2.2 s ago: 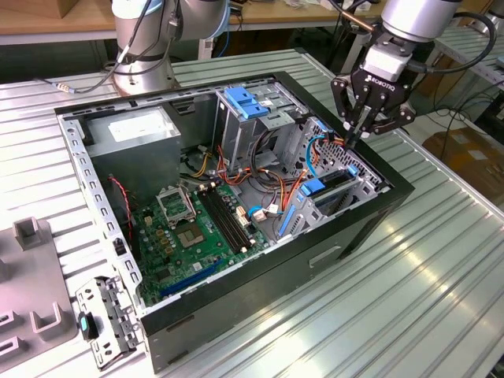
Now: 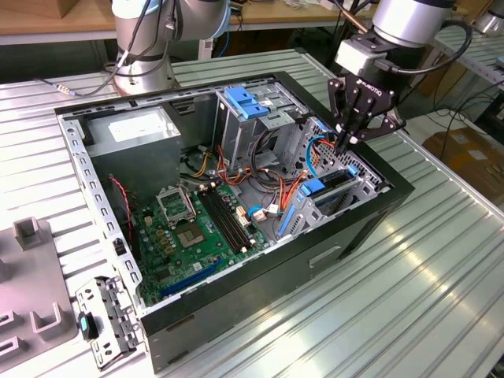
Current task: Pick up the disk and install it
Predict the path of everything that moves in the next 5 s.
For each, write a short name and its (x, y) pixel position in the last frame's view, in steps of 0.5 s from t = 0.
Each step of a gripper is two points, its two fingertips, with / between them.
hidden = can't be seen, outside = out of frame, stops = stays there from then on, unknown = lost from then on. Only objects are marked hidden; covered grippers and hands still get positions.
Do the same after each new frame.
multicolored SATA power cable: (328, 147) (328, 148) (328, 149) (328, 149) (327, 150) (327, 152) (326, 154) (326, 155) stops
gripper: (340, 147)/(343, 150) (340, 147)/(343, 150) (340, 148)/(343, 150) (339, 149)/(342, 151) (341, 153)/(345, 155) (341, 153)/(344, 156) (343, 156)/(346, 159) (340, 162)/(343, 165) (338, 165)/(341, 167) stops

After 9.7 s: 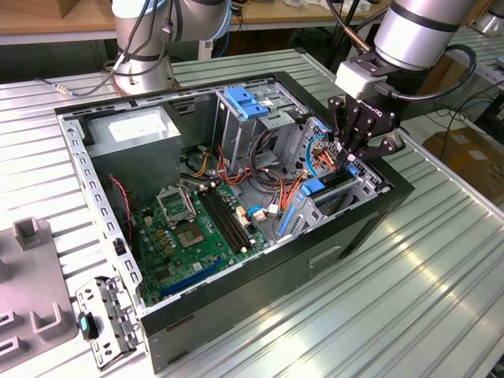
gripper: (341, 166)/(341, 166) (341, 166)/(341, 166) (338, 167)/(338, 167) (338, 165)/(339, 166) (342, 158)/(343, 158) (338, 159)/(338, 159) (342, 150)/(343, 150) (342, 139)/(342, 140) (332, 130)/(332, 130) stops

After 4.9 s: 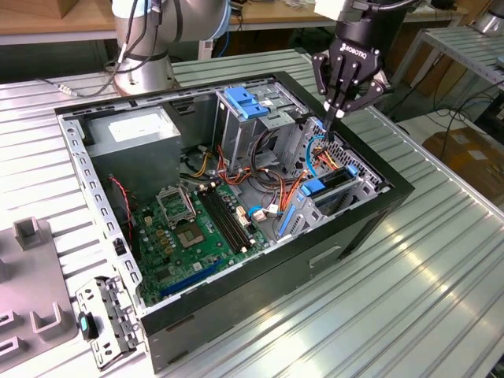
gripper: (330, 129)/(330, 130) (330, 133)/(331, 134) (329, 137)/(333, 139) (329, 142)/(333, 144) (328, 144)/(333, 146) (329, 146)/(332, 147) (329, 146)/(332, 148) (327, 147)/(330, 149) (328, 151)/(331, 153) (329, 155)/(332, 157) (330, 157)/(333, 159)

